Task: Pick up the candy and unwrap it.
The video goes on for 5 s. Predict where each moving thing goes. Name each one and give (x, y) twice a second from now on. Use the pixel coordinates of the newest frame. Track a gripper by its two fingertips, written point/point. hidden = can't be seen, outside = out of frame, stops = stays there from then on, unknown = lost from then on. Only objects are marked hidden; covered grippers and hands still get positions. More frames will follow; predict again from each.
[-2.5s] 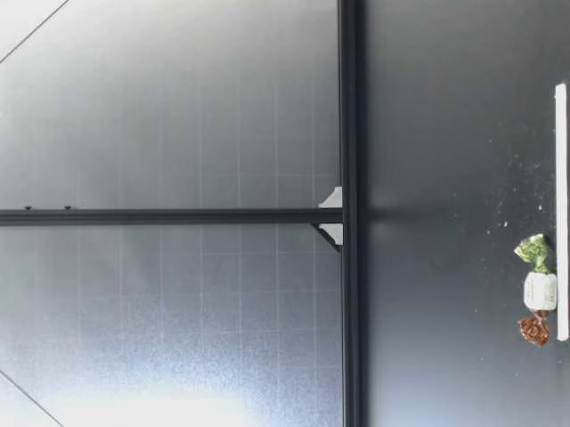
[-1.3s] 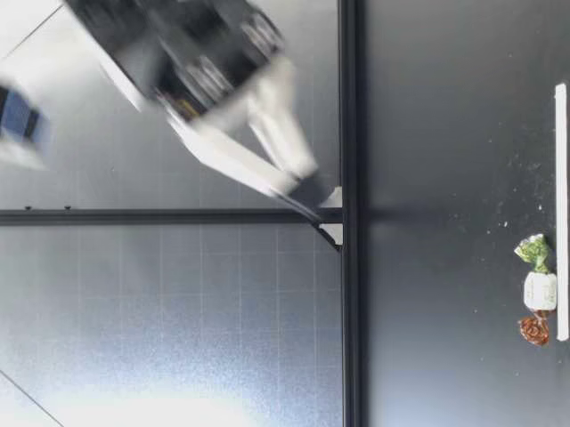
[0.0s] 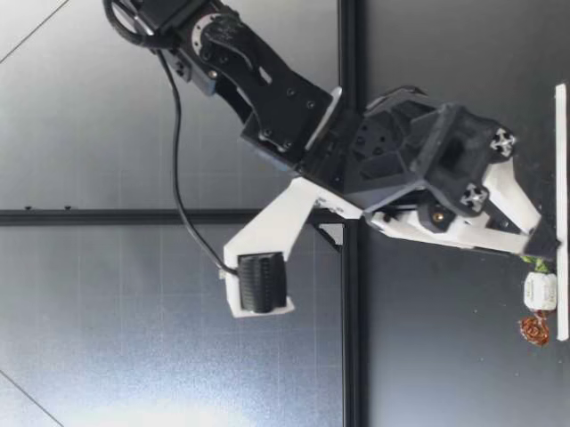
candy in green, white and copper wrapper: (538, 290) (461, 283) (385, 276) (265, 246) (214, 275) (208, 285) (213, 287) (203, 287) (195, 281) (188, 275) (190, 271)
robot's left gripper: outside outside outside (161, 385)/(159, 411) (195, 328)/(199, 346) (190, 323)/(193, 332) (198, 335)/(198, 335) (188, 347)/(188, 347) (178, 328)/(178, 328) (178, 333)/(178, 333) (187, 316)/(187, 316)
robot's right gripper: (531, 244)/(478, 238) (522, 241)/(511, 240) (374, 223)/(373, 223) (253, 192)/(253, 192) (198, 225)/(197, 225) (201, 229)/(201, 229) (205, 226)/(205, 226) (201, 211)/(201, 211) (180, 231)/(180, 231) (188, 198)/(188, 198) (174, 211)/(174, 211)

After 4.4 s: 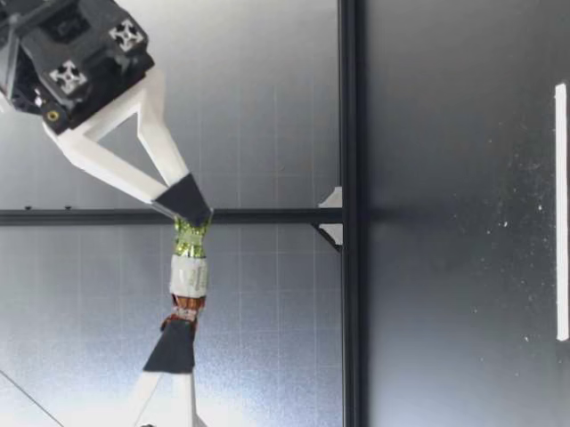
candy in green, white and copper wrapper: (188, 276) (191, 271) (188, 268) (220, 273) (221, 272) (222, 271) (221, 271) (222, 276) (224, 282) (212, 280) (194, 274)
robot's left gripper: (177, 334)/(177, 334) (184, 321)/(184, 321) (179, 314)/(179, 314) (202, 327)/(202, 327) (208, 329)/(208, 329) (203, 326)/(203, 326) (202, 326)/(202, 326) (194, 327)/(194, 327) (225, 342)/(209, 346) (221, 302)/(211, 304) (227, 286)/(219, 281)
robot's right gripper: (182, 202)/(182, 202) (174, 209)/(174, 209) (174, 211)/(173, 211) (214, 207)/(199, 207) (151, 249)/(146, 244) (183, 260)/(172, 253) (193, 265)/(184, 259) (187, 260)/(187, 260) (180, 262)/(180, 262) (177, 263)/(177, 263) (164, 257)/(164, 257)

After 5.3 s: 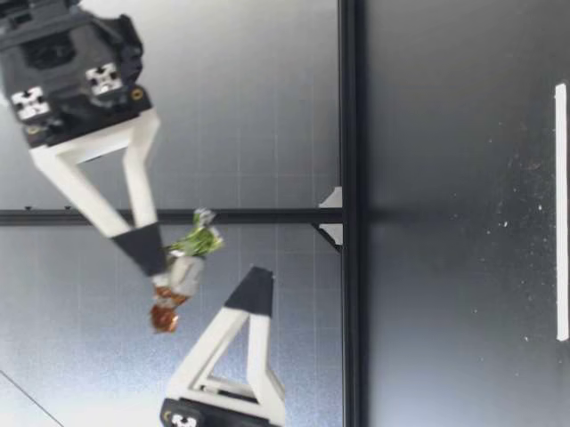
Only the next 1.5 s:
candy in green, white and copper wrapper: (183, 271) (204, 261) (208, 259) (213, 254)
robot's left gripper: (255, 285)/(252, 278) (216, 280)/(210, 280) (225, 272)/(220, 265) (268, 282)/(269, 271)
robot's right gripper: (135, 250)/(135, 250) (158, 240)/(158, 240) (156, 242)/(156, 242) (167, 229)/(167, 229)

